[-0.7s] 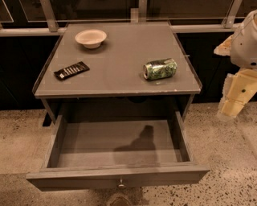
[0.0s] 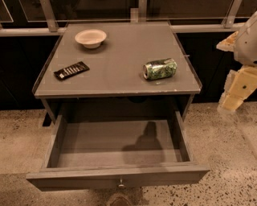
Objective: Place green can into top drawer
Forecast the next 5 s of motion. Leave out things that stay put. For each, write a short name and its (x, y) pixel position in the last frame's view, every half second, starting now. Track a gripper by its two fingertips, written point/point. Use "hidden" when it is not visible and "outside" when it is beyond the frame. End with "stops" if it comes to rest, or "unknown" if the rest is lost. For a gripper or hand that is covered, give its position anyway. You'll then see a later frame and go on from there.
robot gripper with yellow fingers: (224, 111)/(217, 47) (215, 105)/(213, 48) (206, 100)/(209, 49) (202, 97)/(209, 51) (195, 94)/(208, 54) (182, 87)/(196, 55) (169, 81)/(182, 52) (158, 79)/(171, 50) (155, 81)/(167, 52) (153, 78)/(162, 56) (153, 75)/(160, 59)

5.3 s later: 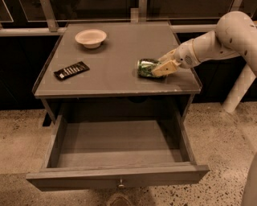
green can: (153, 68) (152, 69) (153, 73) (154, 79) (155, 90) (161, 116) (164, 132) (161, 132) (160, 132) stops
robot gripper with yellow fingers: (153, 73)/(158, 61) (153, 74)/(157, 61) (154, 77)/(160, 65) (154, 85)/(162, 71) (155, 96)/(163, 81) (161, 121)/(168, 108) (164, 136)/(171, 124) (161, 137)/(168, 126) (159, 137)/(167, 126) (159, 137)/(167, 127) (157, 138)/(165, 128)

